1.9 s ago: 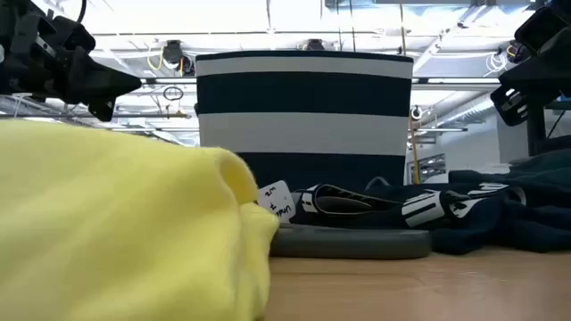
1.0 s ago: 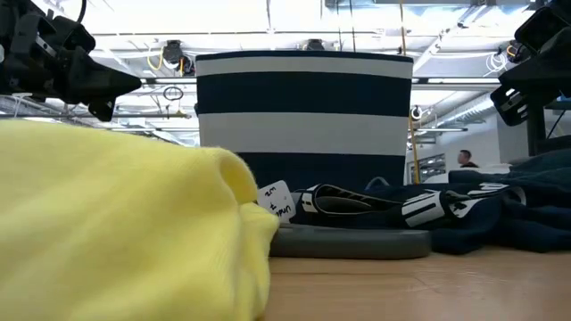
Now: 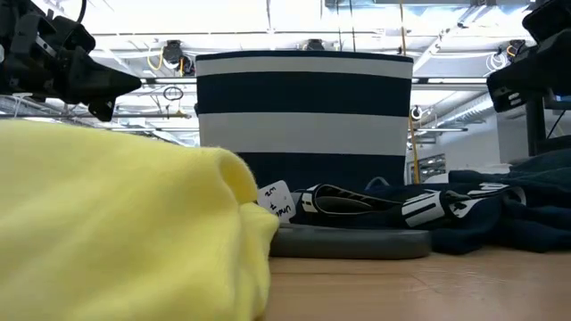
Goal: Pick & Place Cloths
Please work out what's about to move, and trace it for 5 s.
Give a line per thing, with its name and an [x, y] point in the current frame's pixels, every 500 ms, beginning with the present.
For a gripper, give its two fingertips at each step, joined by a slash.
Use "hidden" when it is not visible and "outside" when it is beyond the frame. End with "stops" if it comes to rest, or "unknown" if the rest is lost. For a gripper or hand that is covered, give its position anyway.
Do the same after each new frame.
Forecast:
robot's right gripper: [491, 80]/[490, 80] [484, 39]/[484, 39] outside outside outside outside outside outside outside outside outside

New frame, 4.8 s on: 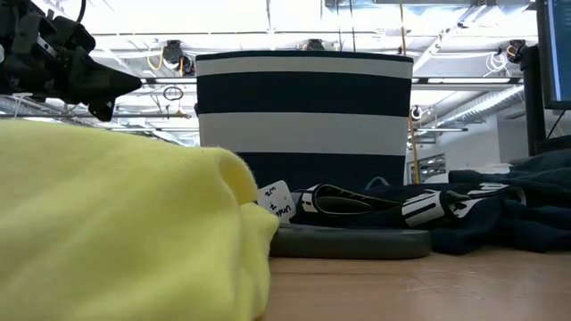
grey sock: hidden hidden hidden hidden hidden hidden hidden hidden [264, 3] [264, 6] [277, 7]
robot's left gripper: [141, 82]/[139, 80] [141, 82]/[139, 80] [141, 76]/[140, 74] outside outside outside outside outside outside outside outside

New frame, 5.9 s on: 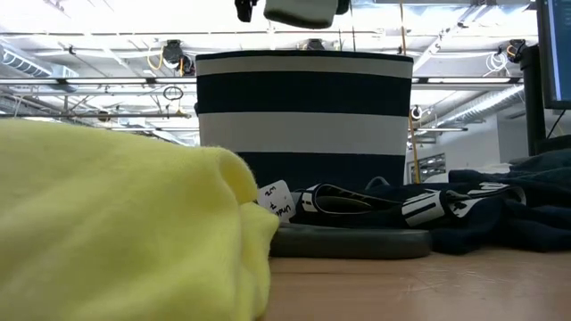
grey sock: [301, 7] [298, 6] [254, 12] [187, 7] hidden hidden hidden hidden hidden hidden hidden

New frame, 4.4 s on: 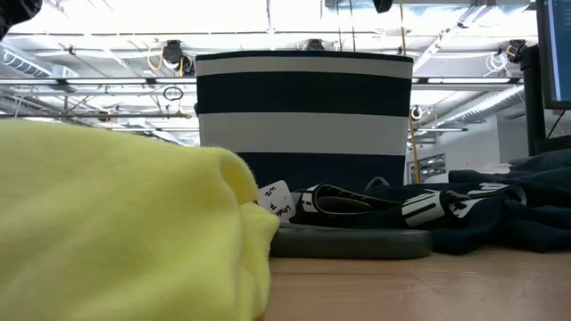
robot's right gripper: outside outside outside outside outside outside outside outside [248, 35]/[248, 38] [240, 103]/[232, 105] [233, 161]/[225, 154]

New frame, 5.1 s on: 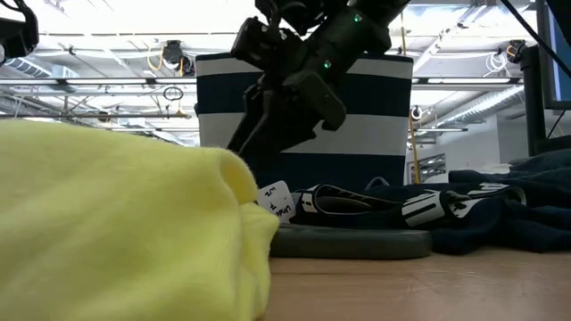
black sock: hidden hidden hidden hidden hidden hidden [215, 8] [243, 6] [272, 2] hidden hidden
robot's right gripper: [233, 162]/[225, 155] [241, 185]/[238, 178] [260, 235]/[256, 221] [274, 239]/[274, 234] [273, 191]/[273, 191] outside outside outside outside outside outside

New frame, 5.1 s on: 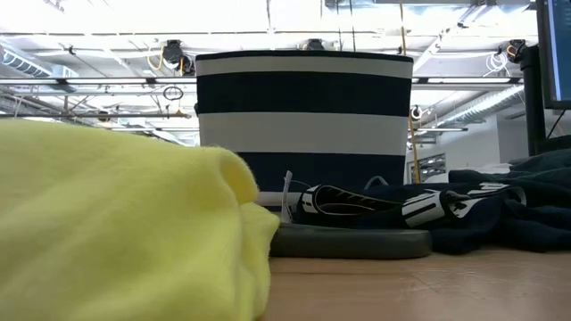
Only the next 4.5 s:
robot's right gripper: outside outside outside outside outside outside outside [343, 69]/[346, 78] [393, 140]/[398, 142] [403, 165]/[407, 166]

